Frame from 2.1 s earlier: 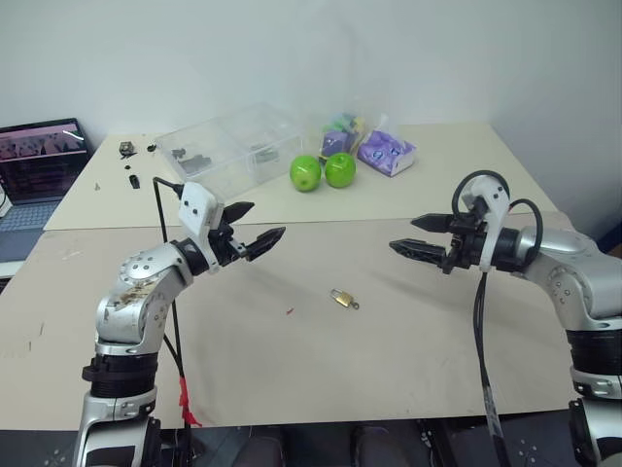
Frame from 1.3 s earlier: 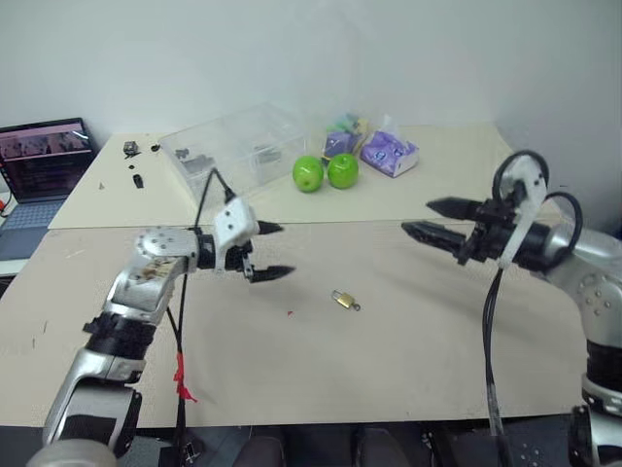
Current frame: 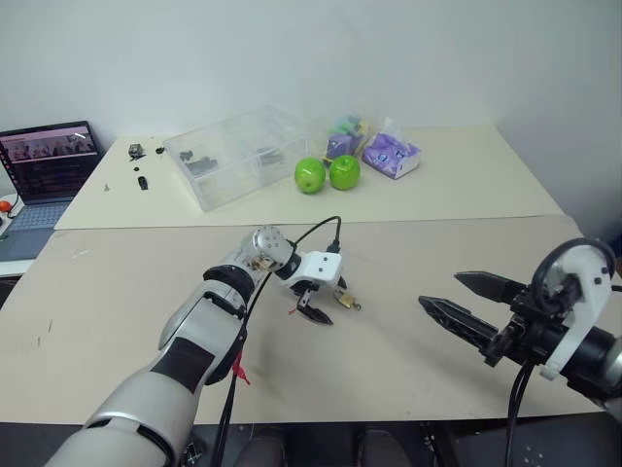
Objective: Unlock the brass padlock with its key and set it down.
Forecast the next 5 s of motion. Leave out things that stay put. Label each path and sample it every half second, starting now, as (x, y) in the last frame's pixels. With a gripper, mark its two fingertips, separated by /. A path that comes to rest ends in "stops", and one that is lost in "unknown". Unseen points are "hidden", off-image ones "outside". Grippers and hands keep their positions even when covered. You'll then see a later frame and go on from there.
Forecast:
brass padlock: (342, 298) (342, 298) (343, 298) (344, 306) (345, 315) (339, 294) (344, 295) (363, 308) (366, 305) (366, 301) (368, 297)
small silver key: (355, 306) (355, 306) (356, 306) (357, 312) (357, 321) (351, 300) (356, 301) (376, 313) (381, 310) (380, 305) (382, 301)
left gripper: (348, 290)/(333, 324) (355, 289)/(342, 325) (355, 295)/(342, 330) (354, 304)/(343, 330) (352, 312)/(348, 323) (345, 292)/(342, 304) (349, 294)/(346, 306) (368, 307)/(365, 319) (371, 304)/(368, 317) (370, 299)/(368, 312) (373, 296)/(371, 309)
right gripper: (454, 275)/(418, 299) (464, 279)/(426, 301) (470, 282)/(431, 306) (474, 279)/(433, 303) (472, 275)/(429, 301) (437, 261)/(408, 301) (405, 257)/(390, 303) (380, 270)/(375, 314) (382, 282)/(375, 313) (383, 289)/(378, 307) (383, 292)/(380, 303)

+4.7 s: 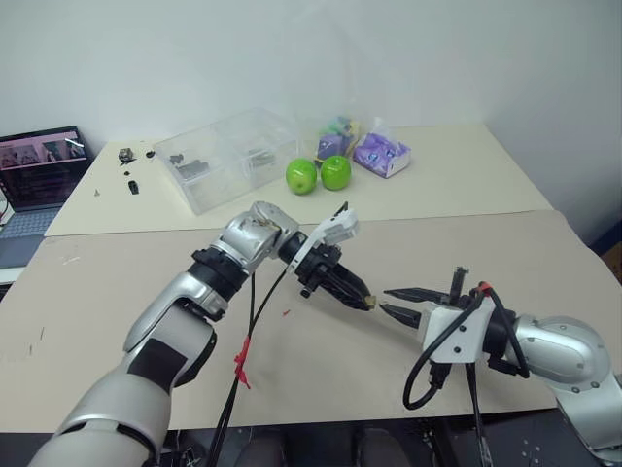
brass padlock: (366, 300) (369, 296) (370, 294) (365, 297) (362, 298) (367, 283) (371, 277) (378, 284) (380, 289) stops
small silver key: (381, 304) (383, 300) (384, 298) (380, 302) (376, 303) (383, 285) (387, 278) (394, 286) (397, 291) stops
left gripper: (371, 298)/(369, 311) (374, 294)/(372, 308) (375, 292)/(372, 306) (371, 294)/(367, 308) (368, 293)/(363, 308) (372, 279)/(371, 294) (375, 275)/(375, 289) (382, 281)/(381, 295) (384, 286)/(382, 300) stops
right gripper: (383, 291)/(379, 305) (382, 293)/(380, 301) (382, 290)/(381, 295) (381, 267)/(380, 271) (381, 249)/(380, 252) (390, 263)/(388, 267) (401, 260)/(393, 288) (390, 253)/(380, 299) (378, 257)/(369, 304) (385, 280)/(385, 296) (385, 280)/(385, 296)

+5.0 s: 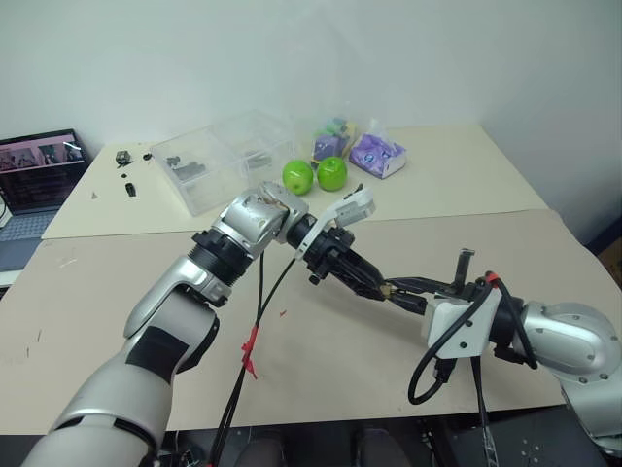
brass padlock: (382, 289) (382, 290) (381, 291) (380, 292) (377, 291) (376, 282) (380, 266) (384, 254) (388, 254) (391, 251) (395, 244)
small silver key: (398, 292) (397, 293) (397, 294) (396, 296) (393, 294) (394, 286) (400, 271) (405, 259) (409, 259) (412, 256) (415, 249)
left gripper: (386, 286)/(384, 300) (385, 286)/(383, 300) (385, 287)/(383, 301) (384, 288)/(382, 302) (385, 284)/(382, 304) (384, 272)/(380, 300) (371, 250)/(374, 277) (362, 231)/(369, 251) (376, 229)/(376, 233) (388, 238)/(387, 242) (385, 249)/(384, 253)
right gripper: (385, 280)/(385, 296) (384, 281)/(380, 299) (383, 281)/(376, 301) (379, 285)/(373, 302) (375, 285)/(374, 298) (376, 277)/(376, 289) (382, 260)/(379, 271) (387, 248)/(382, 258) (391, 249)/(387, 258) (394, 246)/(389, 255) (399, 238)/(394, 248)

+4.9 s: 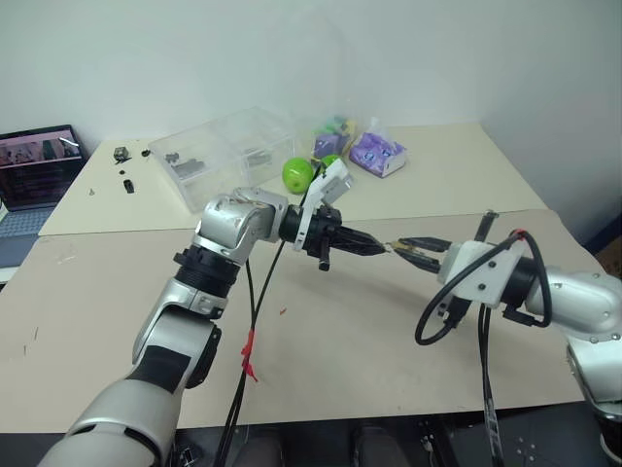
brass padlock: (395, 245) (397, 239) (396, 241) (390, 248) (385, 242) (384, 238) (381, 241) (371, 244) (344, 267) (322, 298) (314, 306)
small silver key: (415, 250) (417, 244) (417, 245) (411, 252) (406, 246) (404, 241) (400, 243) (388, 244) (358, 263) (333, 288) (323, 294)
left gripper: (386, 248)/(385, 252) (382, 252)/(382, 256) (381, 252)/(381, 256) (383, 249)/(382, 253) (385, 247)/(384, 251) (385, 245)/(384, 249) (368, 242)/(370, 252) (332, 233)/(340, 258) (312, 221)/(321, 260) (313, 210)/(322, 255) (314, 202)/(323, 252)
right gripper: (398, 239)/(394, 249) (401, 233)/(395, 242) (399, 234)/(394, 244) (393, 242)/(388, 251) (388, 235)/(383, 246) (386, 230)/(380, 241) (382, 233)/(377, 242) (372, 235)/(367, 245) (343, 256)/(340, 264) (321, 283)/(319, 288) (312, 291)/(310, 294)

